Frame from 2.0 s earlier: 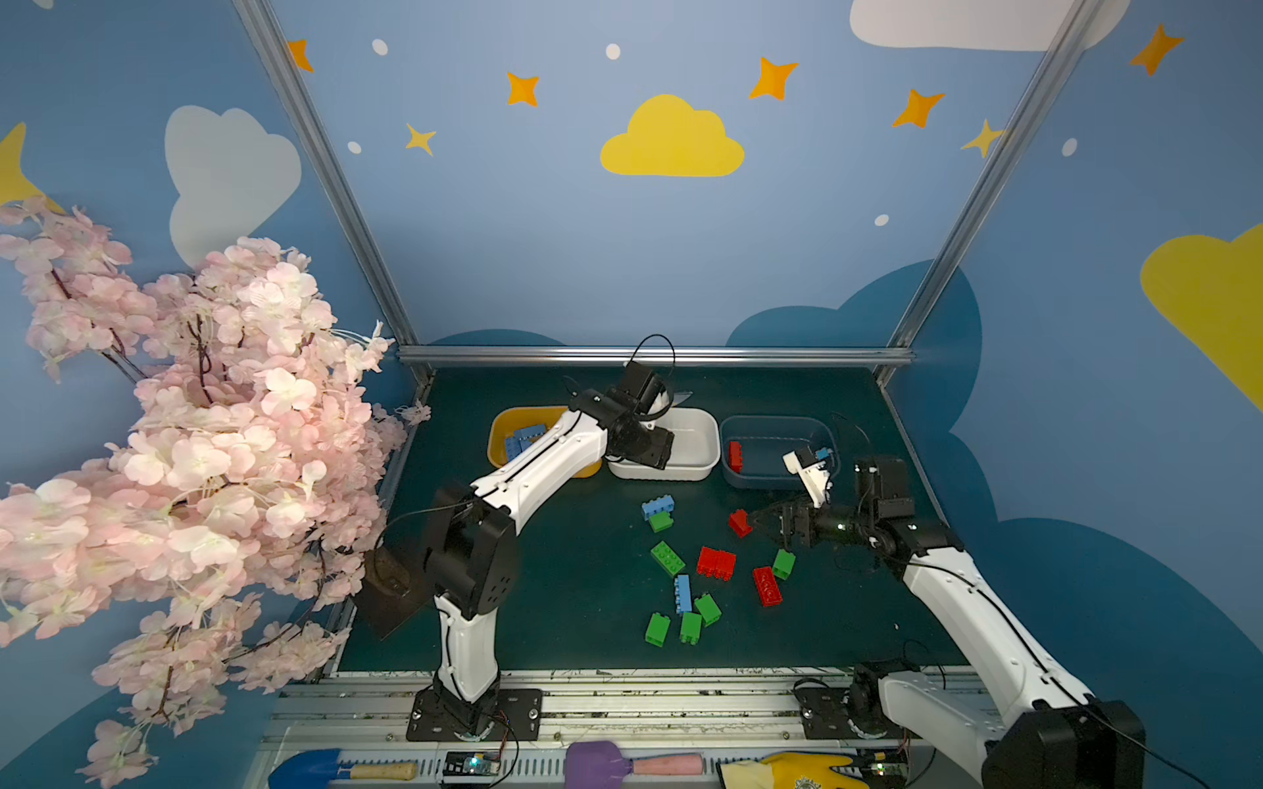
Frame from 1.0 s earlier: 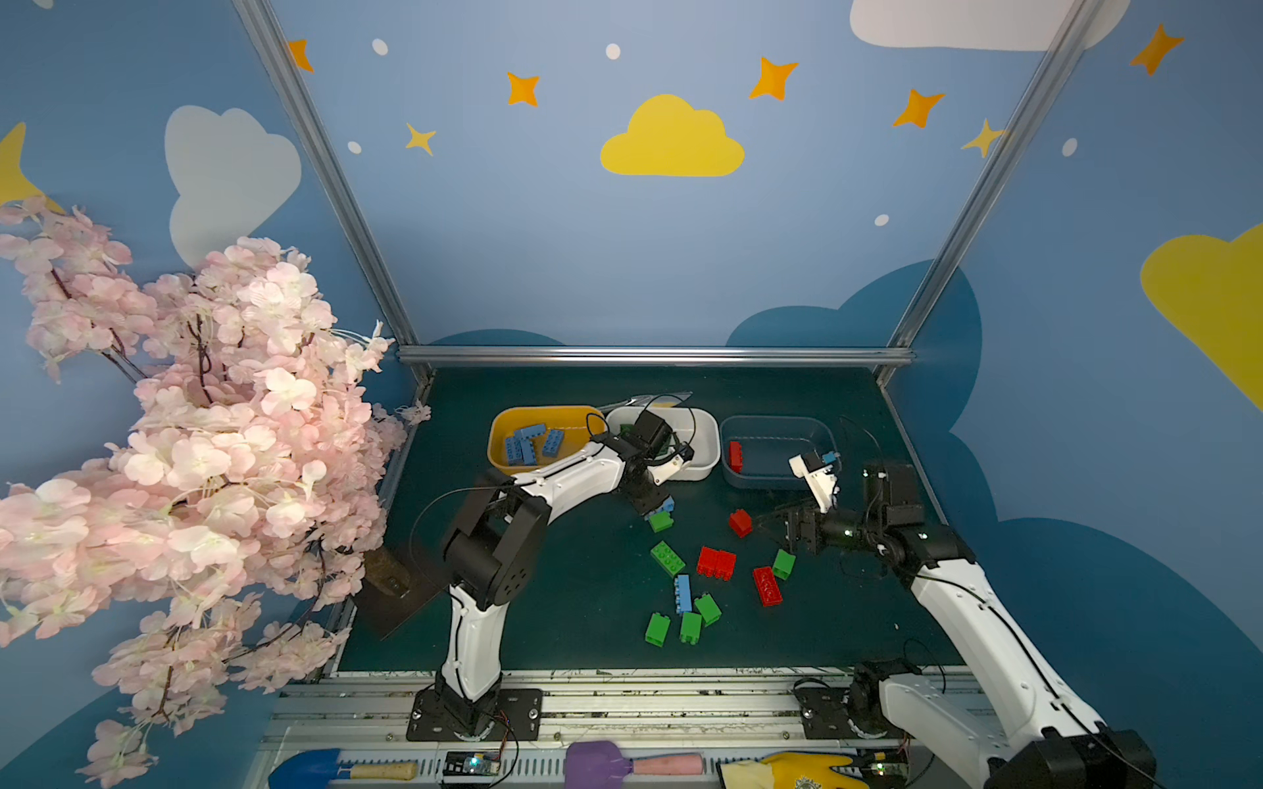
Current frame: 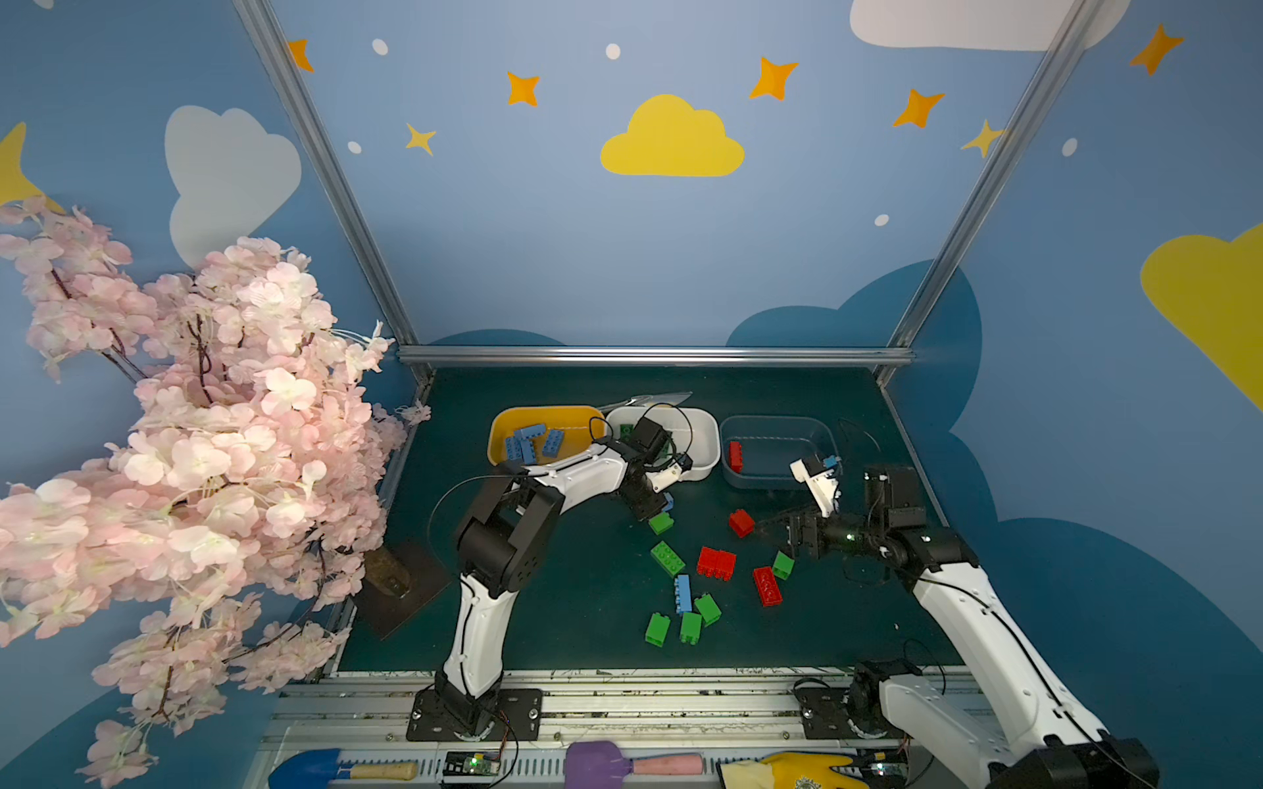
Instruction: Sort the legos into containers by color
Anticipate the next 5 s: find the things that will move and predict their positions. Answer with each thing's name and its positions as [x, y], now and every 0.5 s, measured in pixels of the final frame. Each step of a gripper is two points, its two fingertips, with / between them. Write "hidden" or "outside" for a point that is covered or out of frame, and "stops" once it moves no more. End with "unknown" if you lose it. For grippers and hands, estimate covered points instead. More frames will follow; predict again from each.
long blue brick: [659, 505] [648, 487] [597, 438] [569, 440] [572, 440] [572, 440] [572, 440] [572, 440] [572, 440] hidden hidden
left gripper: [653, 515]/[661, 499] [642, 499]/[650, 482] [591, 454]/[602, 439] [563, 442]/[577, 438] [569, 451]/[589, 446] [621, 500]/[635, 485] [651, 531]/[667, 515] [656, 536]/[674, 523] [654, 531]/[670, 521] [659, 469]/[675, 461] [666, 446]/[682, 443]

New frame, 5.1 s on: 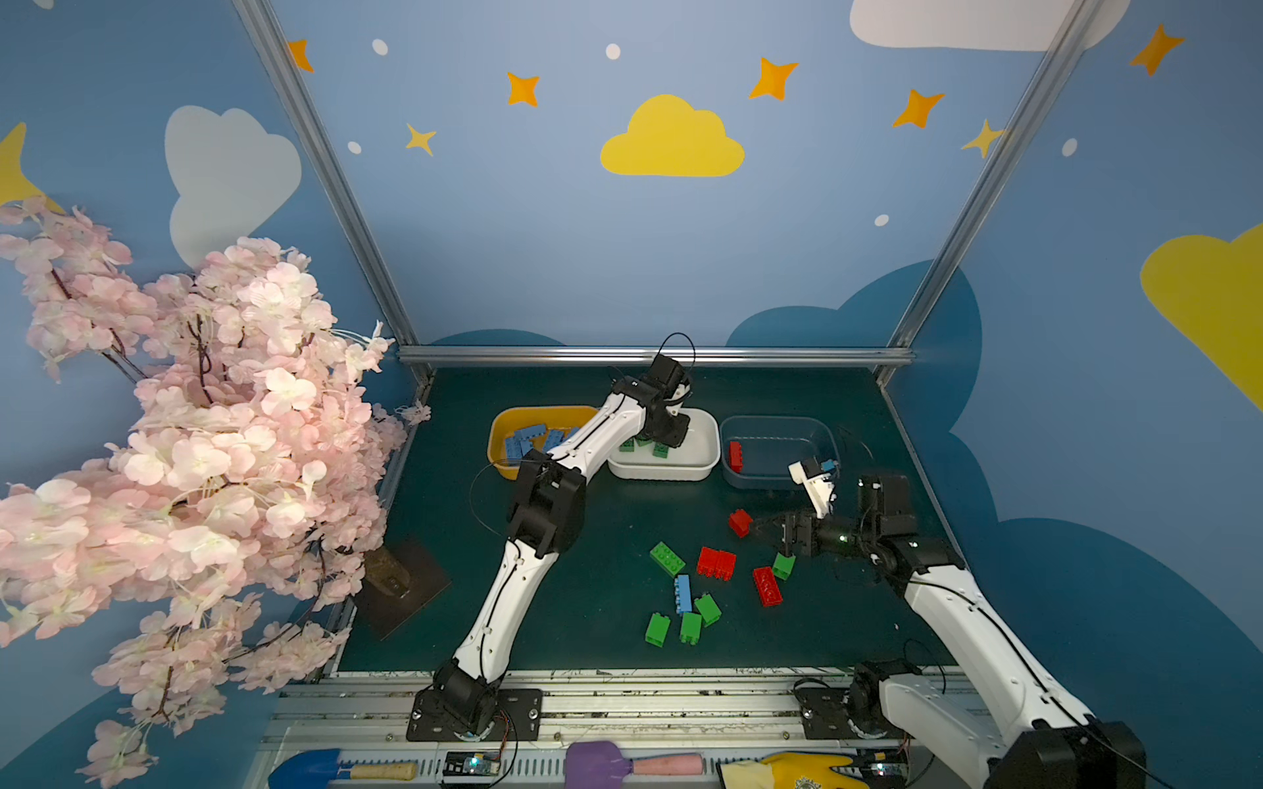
long green brick: [667, 558] [667, 558] [667, 558] [667, 558] [667, 559] [660, 557] [653, 550] hidden [642, 447] stops
left gripper: [667, 444]/[683, 442] [667, 444]/[689, 441] [652, 481]/[682, 479] [637, 536]/[673, 533] [645, 552]/[679, 543] [647, 556]/[670, 548] [641, 500]/[662, 498] [638, 436]/[658, 435] [634, 449]/[654, 443] [631, 458]/[652, 450] [624, 489]/[646, 475]
right gripper: [758, 523]/[758, 542] [758, 523]/[758, 542] [759, 524]/[759, 543] [760, 525]/[760, 544] [762, 525]/[762, 544] [763, 525]/[763, 544] [764, 524]/[764, 544] [763, 521]/[763, 541] [759, 518]/[759, 538] [750, 520]/[752, 539] [722, 540]/[725, 561]

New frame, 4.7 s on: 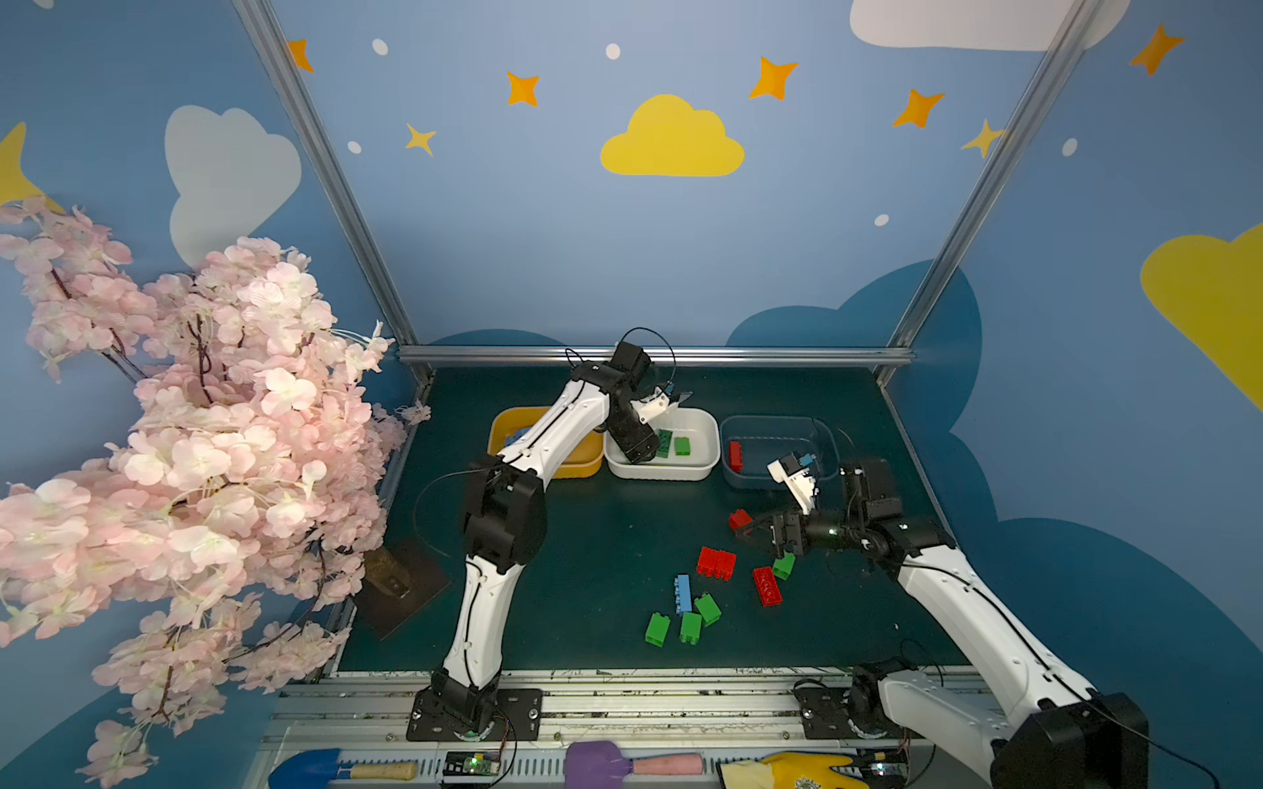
long blue brick: [683, 594] [683, 594] [683, 594] [683, 594] [685, 575] [634, 498] [593, 436] [585, 430] [589, 450] stops
left gripper: [631, 462]/[653, 452] [620, 507]/[641, 491] [607, 535]/[622, 516] [594, 558]/[604, 535] [588, 558]/[597, 535] [572, 546]/[576, 523] [558, 537]/[560, 514] [555, 536]/[555, 512] [555, 535]/[556, 511] [558, 532]/[559, 509] [563, 526]/[564, 506]
right gripper: [744, 523]/[748, 542] [707, 552]/[710, 574] [686, 578]/[703, 585] [672, 598]/[694, 594] [675, 577]/[693, 573] [628, 495]/[640, 502] [589, 431]/[597, 444] [578, 421]/[589, 435] [582, 438]/[596, 454] [626, 521]/[647, 539] [658, 559]/[685, 570]

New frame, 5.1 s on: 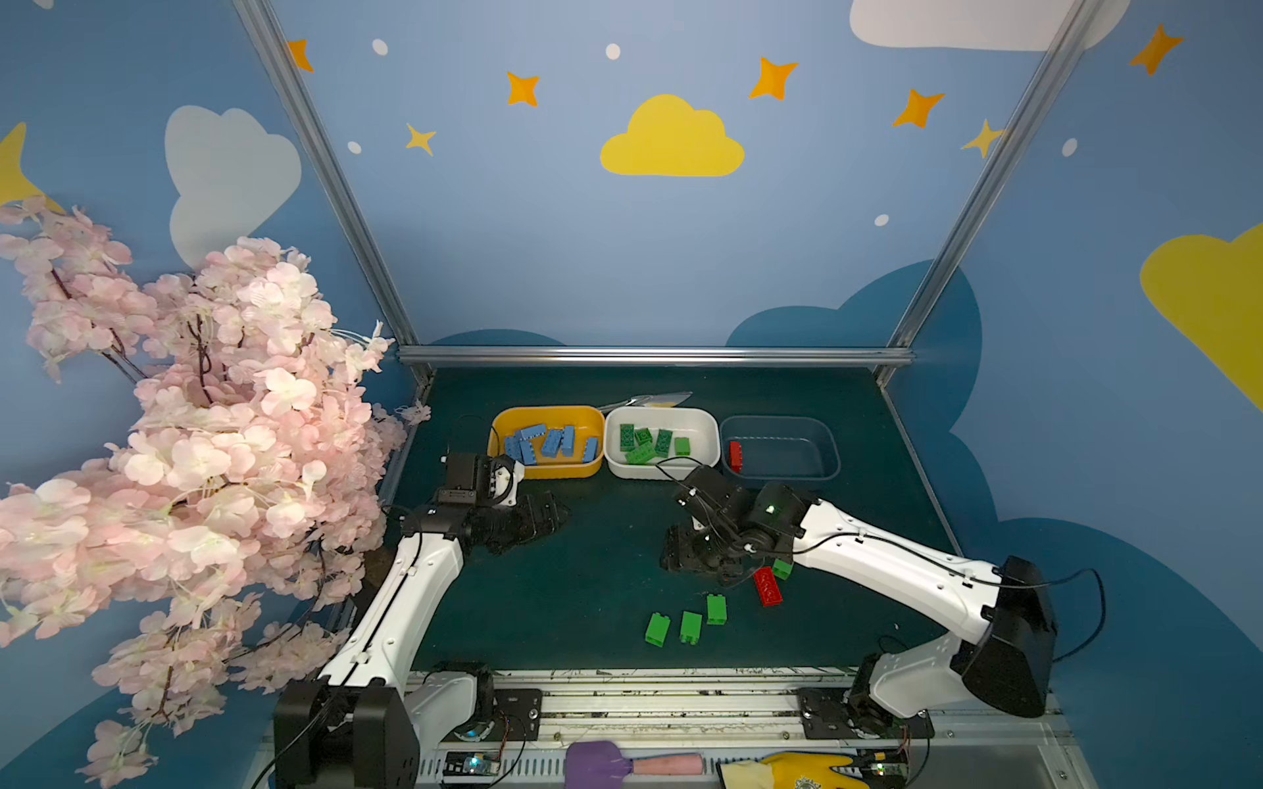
small green brick: [657, 629] [657, 629] [657, 629] [665, 602] hidden hidden hidden hidden [695, 438] stops
left gripper: [564, 525]/[564, 505] [566, 530]/[566, 510] [568, 536]/[568, 515] [568, 537]/[568, 515] [576, 522]/[576, 501] [586, 503]/[586, 483] stops
right gripper: [663, 562]/[691, 572] [656, 588]/[682, 598] [648, 615]/[673, 623] [653, 596]/[677, 604] [674, 496]/[696, 502] [679, 432]/[701, 438] [681, 433]/[706, 439] [679, 460]/[704, 469] [665, 572]/[697, 572] [673, 619]/[703, 617] [673, 625]/[701, 619]

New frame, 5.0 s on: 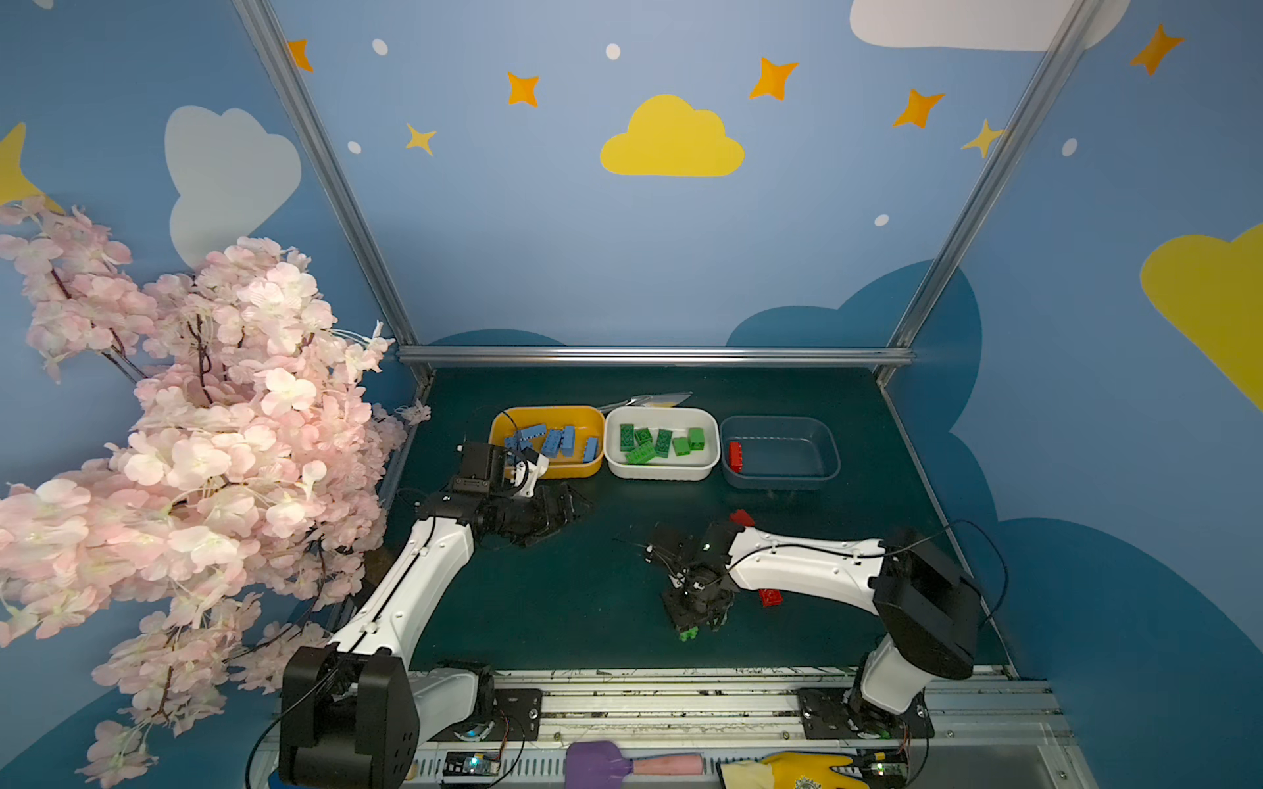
small green brick: [685, 623] hidden hidden [697, 452] stops
small red brick: hidden hidden [708, 562] [708, 562] [708, 562] [708, 562] [708, 562] hidden hidden [708, 554] [736, 509]
right gripper: [673, 625]/[701, 619] [681, 565]/[704, 562] [687, 466]/[709, 465] [686, 449]/[707, 447] [690, 450]/[716, 449] [705, 513]/[734, 519] [694, 554]/[725, 565] [689, 567]/[721, 577] [687, 561]/[716, 569] [695, 549]/[718, 554] [724, 505]/[748, 509]

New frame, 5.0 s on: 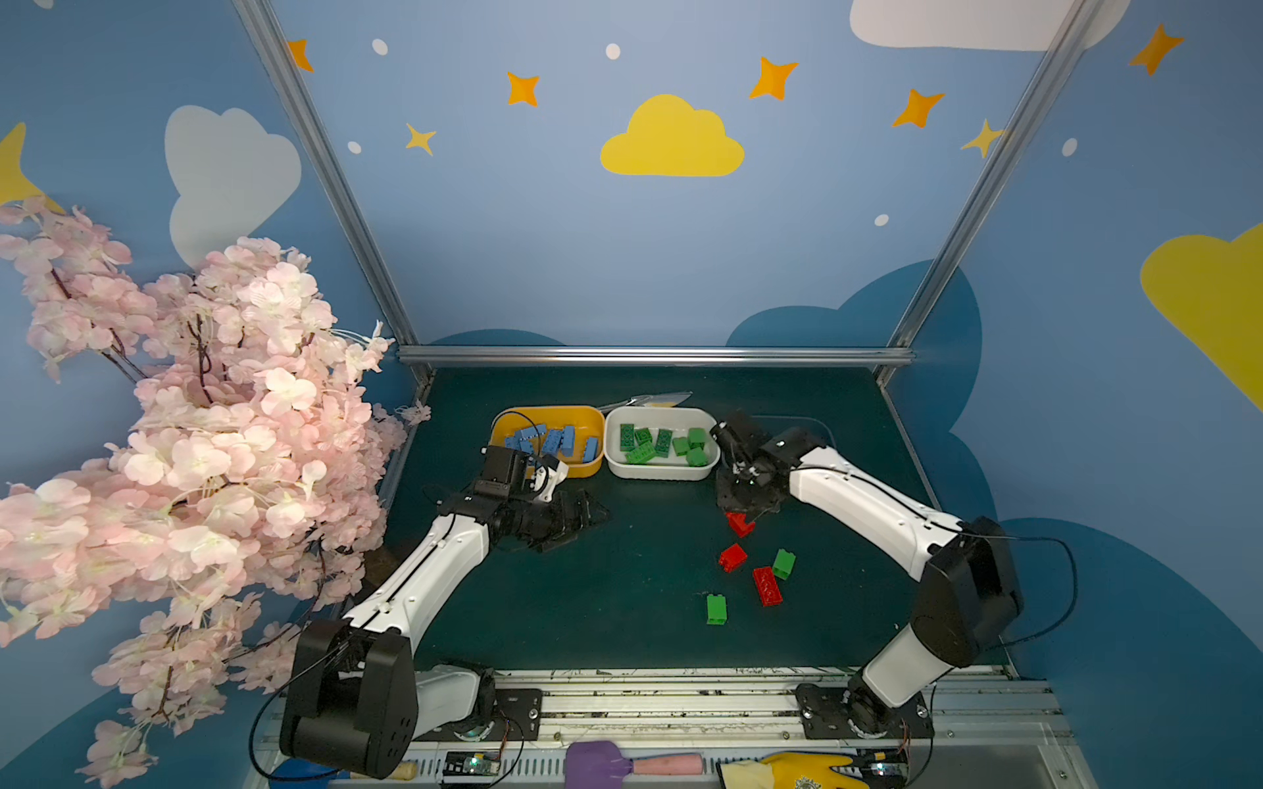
small green brick: [716, 610] [716, 610] [716, 610] [716, 610] [716, 610] [717, 608] [722, 598] hidden hidden [685, 436] [685, 436]
small red brick: [736, 509] [763, 451] [752, 446] [754, 447] [756, 448] [756, 448] [756, 448] [756, 448] [756, 448] [756, 448] hidden
right gripper: [724, 505]/[748, 509] [751, 447]/[775, 451] [737, 455]/[761, 460] [720, 521]/[748, 529] [707, 579]/[738, 586] [705, 610]/[729, 610] [710, 566]/[733, 567] [709, 483]/[731, 485] [696, 435]/[719, 438] [679, 431]/[705, 434] [699, 463]/[726, 471]

